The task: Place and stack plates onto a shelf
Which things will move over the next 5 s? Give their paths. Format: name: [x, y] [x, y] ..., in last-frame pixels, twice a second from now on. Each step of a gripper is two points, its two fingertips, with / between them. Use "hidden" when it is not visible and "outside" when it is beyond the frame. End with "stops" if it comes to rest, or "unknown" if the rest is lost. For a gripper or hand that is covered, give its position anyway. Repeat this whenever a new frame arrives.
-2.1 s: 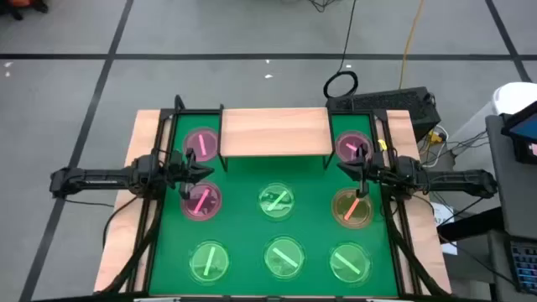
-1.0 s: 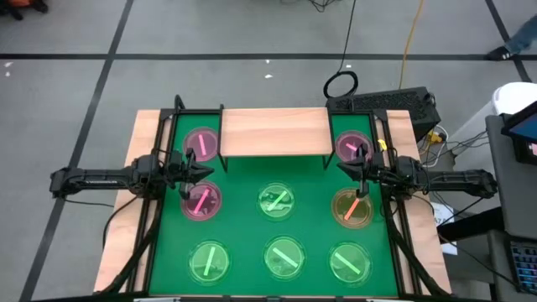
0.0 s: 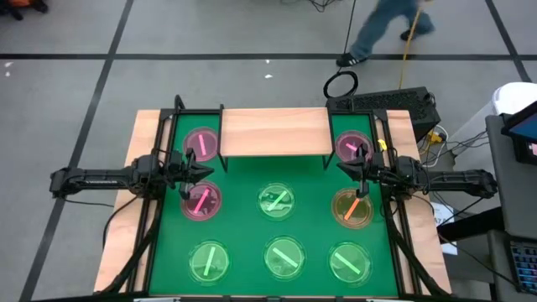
robot's right gripper: [336, 166]/[336, 166] [336, 166]/[336, 166] [336, 166]/[336, 166] [336, 166]/[336, 166] [336, 166]/[336, 166] [336, 166]/[336, 166] [341, 161]/[341, 161] [345, 155]/[345, 155] [340, 152]/[340, 152] [340, 157]/[340, 157] [339, 161]/[344, 156]

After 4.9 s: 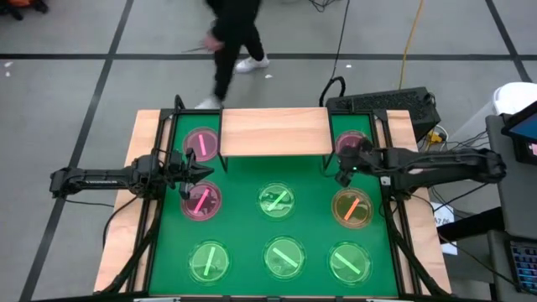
pink translucent plate: [353, 148] [353, 148] [353, 148] [355, 148] [359, 149] [363, 151] [362, 142] [354, 119] [337, 113] [314, 122] [301, 128]
robot's right gripper: [338, 161]/[342, 155] [346, 164]/[352, 159] [345, 168]/[351, 161] [346, 165]/[352, 160] [351, 165]/[352, 163] [352, 163]/[352, 163] [351, 149]/[351, 149] [345, 122]/[345, 122] [313, 122]/[313, 122] [294, 134]/[294, 134] [291, 141]/[291, 141]

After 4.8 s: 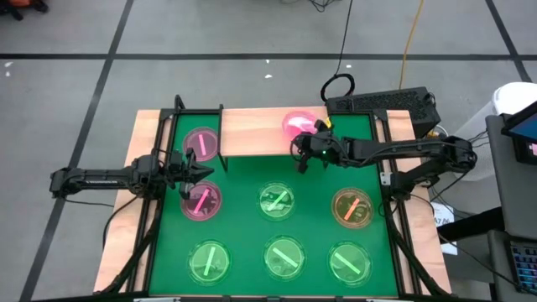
robot's left gripper: [214, 171]/[214, 172] [214, 171]/[214, 172] [214, 171]/[214, 172] [214, 171]/[214, 172] [214, 171]/[214, 172] [214, 171]/[214, 172] [209, 166]/[209, 167] [199, 160]/[199, 161] [209, 162]/[209, 163] [236, 191]/[236, 192] [248, 214]/[248, 216]
robot's right gripper: [291, 140]/[291, 140] [291, 142]/[291, 141] [282, 146]/[284, 140] [286, 162]/[287, 155] [290, 178]/[291, 171] [293, 192]/[293, 185] [295, 200]/[294, 192] stops

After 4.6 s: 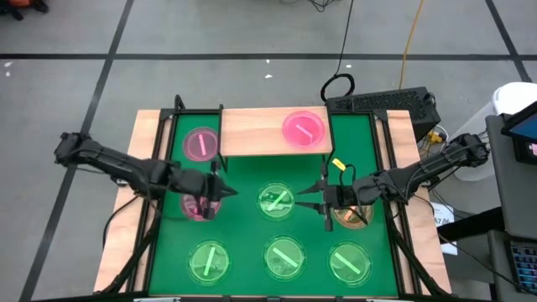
green translucent plate: [276, 200] [276, 200] [276, 200] [276, 198] [276, 191] [266, 171] [260, 138] [259, 130] stops
robot's left gripper: [238, 194]/[238, 195] [251, 214]/[250, 217] [265, 214]/[260, 222] [264, 204]/[259, 212] [262, 209]/[262, 209] [256, 187]/[256, 187] [250, 152]/[250, 152] [248, 145]/[248, 145] [246, 146]/[246, 147] [241, 140]/[240, 145] [244, 137]/[243, 142]
robot's right gripper: [295, 202]/[295, 194] [294, 197]/[294, 190] [300, 194]/[300, 186] [302, 194]/[302, 186] [302, 194]/[302, 186] [309, 199]/[308, 190] stops

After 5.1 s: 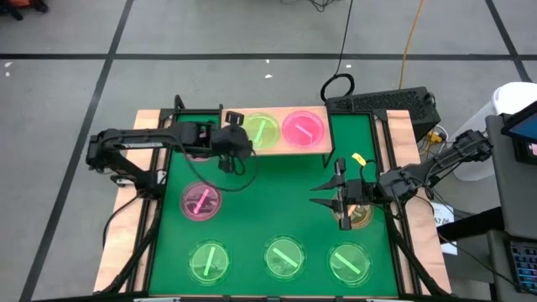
robot's left gripper: [246, 137]/[245, 142] [246, 155]/[246, 161] [238, 166]/[237, 172] stops

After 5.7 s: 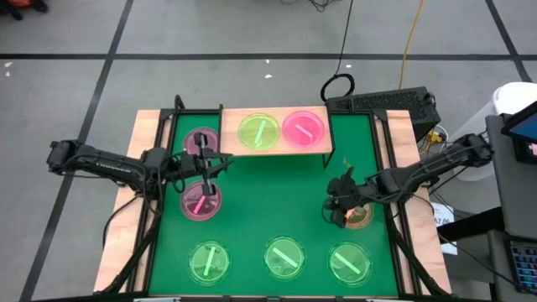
orange translucent plate: [352, 208] [352, 208] [352, 208] [352, 208] [352, 208] [352, 208] [349, 207] [345, 206] [328, 192] [318, 169] [309, 143]
robot's right gripper: [323, 207]/[324, 202] [328, 211]/[330, 207] [338, 224]/[340, 220] [348, 228]/[349, 224] [338, 232]/[339, 228] [345, 227]/[347, 223] [349, 223]/[349, 222] [343, 219]/[343, 219] [328, 209]/[328, 209] [306, 185]/[306, 185] [298, 138]/[298, 138]

